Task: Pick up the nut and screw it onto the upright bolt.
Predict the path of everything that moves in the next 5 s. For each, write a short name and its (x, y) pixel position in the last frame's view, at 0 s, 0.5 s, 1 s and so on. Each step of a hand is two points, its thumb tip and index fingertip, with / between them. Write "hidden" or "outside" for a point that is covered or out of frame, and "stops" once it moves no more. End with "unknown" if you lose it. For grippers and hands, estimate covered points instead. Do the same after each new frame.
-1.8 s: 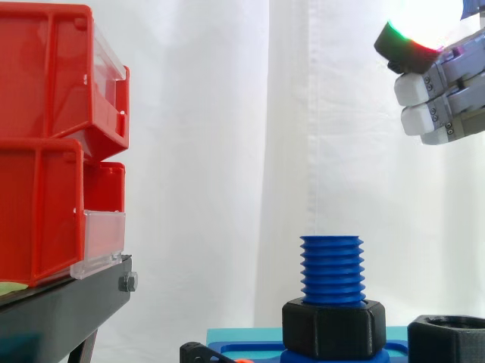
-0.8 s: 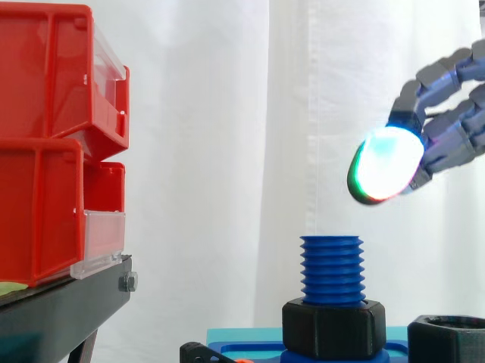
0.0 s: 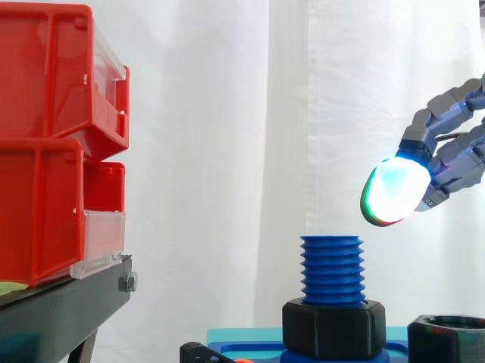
five-fingered robot hand: (483, 189)/(381, 218) (483, 211)/(397, 232) (483, 233)/(412, 247) (483, 256)/(417, 264) (483, 281)/(415, 284) (483, 295)/(412, 296) (483, 295)/(413, 296) (483, 304)/(411, 307) (483, 306)/(405, 310) stops

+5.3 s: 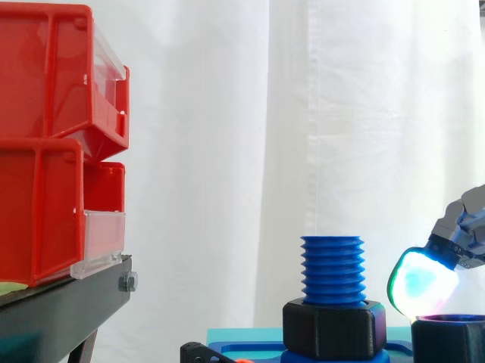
five-fingered robot hand: (483, 310)/(408, 312) (483, 302)/(415, 306) (483, 296)/(415, 299) (483, 313)/(428, 316) (483, 308)/(423, 312) (483, 294)/(409, 299) (483, 292)/(412, 294) (483, 296)/(421, 294) (483, 308)/(420, 302) (483, 316)/(418, 308) (483, 318)/(418, 309)

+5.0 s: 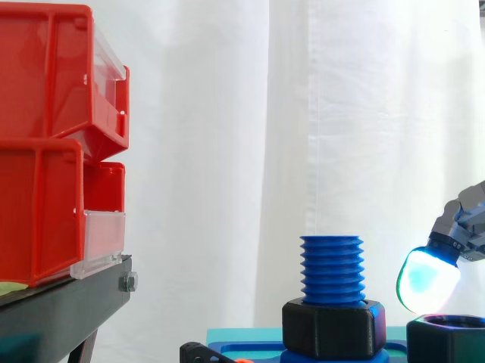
black hex nut: (458, 342) (458, 342) (458, 342) (458, 342) (454, 342) (455, 338) (457, 334) (467, 305) (457, 204) (393, 133) (322, 111)
five-fingered robot hand: (483, 318)/(418, 309) (483, 325)/(421, 313) (483, 333)/(424, 318) (483, 335)/(424, 320) (483, 346)/(437, 329) (483, 338)/(444, 327) (483, 329)/(450, 325) (483, 292)/(460, 299) (478, 182)/(444, 212) (427, 102)/(377, 154) (361, 75)/(301, 145)

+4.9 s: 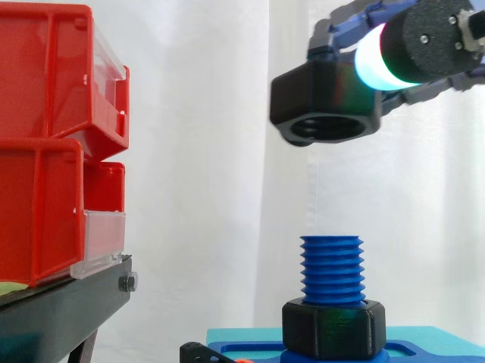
black hex nut: (325, 102) (311, 148) (314, 186) (319, 199) (326, 210) (333, 220) (326, 215) (324, 214) (328, 220) (330, 226) (328, 230)
five-fingered robot hand: (364, 67)/(305, 135) (350, 110)/(284, 186) (346, 153)/(293, 203) (351, 168)/(295, 213) (359, 182)/(304, 224) (367, 196)/(314, 234) (361, 184)/(302, 218) (358, 181)/(300, 214) (362, 192)/(303, 220) (366, 200)/(304, 224) (367, 206)/(302, 226)

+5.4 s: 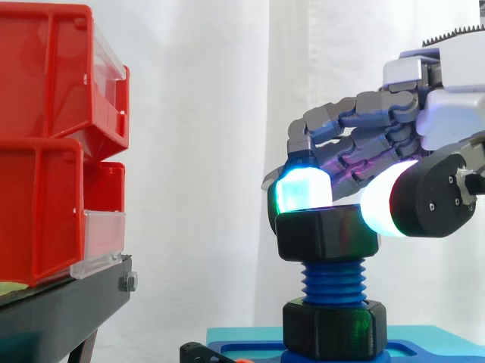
black hex nut: (327, 233) (326, 232) (326, 230) (326, 230) (327, 230) (327, 230) (327, 230) (327, 230) (331, 237) (334, 243) (334, 244)
five-fingered robot hand: (368, 210)/(300, 227) (366, 207)/(300, 229) (368, 208)/(304, 234) (361, 190)/(283, 225) (351, 166)/(257, 212) (342, 123)/(239, 211) (333, 66)/(228, 216) (326, 42)/(226, 225) (326, 81)/(245, 244) (325, 112)/(265, 257) (325, 122)/(277, 260)

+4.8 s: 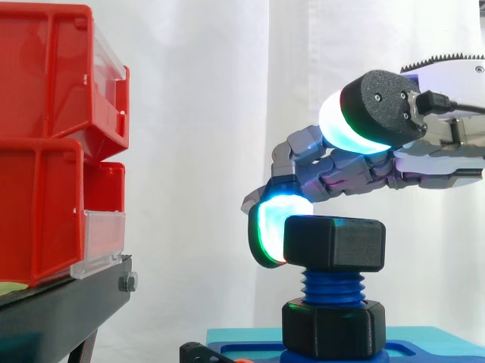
five-fingered robot hand: (324, 121)/(275, 259) (325, 124)/(280, 262) (320, 87)/(235, 215) (316, 63)/(227, 201) (328, 70)/(239, 223) (332, 82)/(256, 235) (337, 101)/(264, 242) (338, 125)/(281, 249) (341, 152)/(311, 253) (337, 156)/(348, 237) (341, 151)/(359, 230)

